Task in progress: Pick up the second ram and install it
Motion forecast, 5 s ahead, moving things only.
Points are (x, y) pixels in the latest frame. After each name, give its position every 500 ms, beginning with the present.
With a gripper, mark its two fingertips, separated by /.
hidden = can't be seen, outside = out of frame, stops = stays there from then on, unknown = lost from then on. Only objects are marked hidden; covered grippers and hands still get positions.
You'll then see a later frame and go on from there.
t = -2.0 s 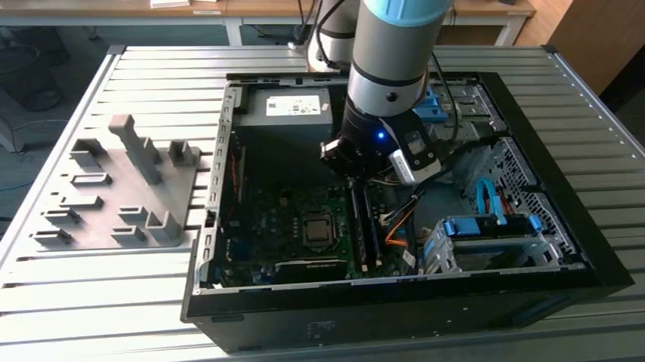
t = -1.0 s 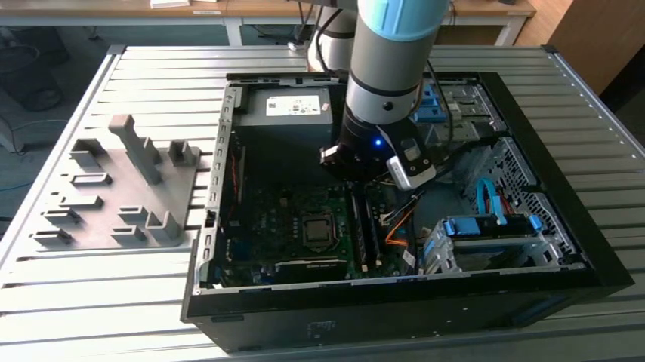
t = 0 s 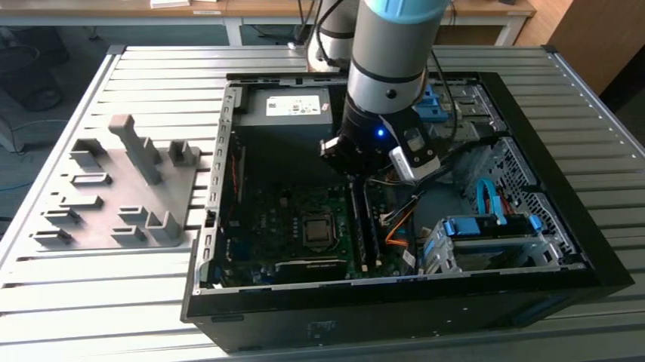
gripper: (358, 187)/(358, 187) (358, 188)/(358, 188) (360, 197)/(360, 197) (361, 207)/(361, 207) (362, 217)/(362, 217) (363, 227)/(363, 227) (363, 234)/(363, 234) (363, 237)/(363, 237) (363, 241)/(363, 241) stops

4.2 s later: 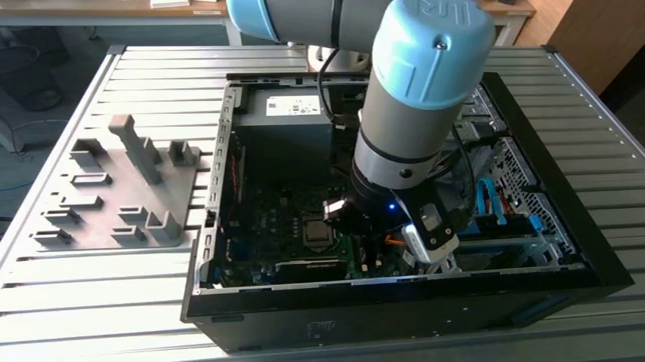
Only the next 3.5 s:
gripper: (364, 243)/(363, 243) (364, 246)/(363, 246) (364, 245)/(364, 245) (366, 239)/(365, 239) (365, 232)/(365, 232) (363, 225)/(363, 225) (362, 217)/(362, 217) (361, 209)/(361, 209)

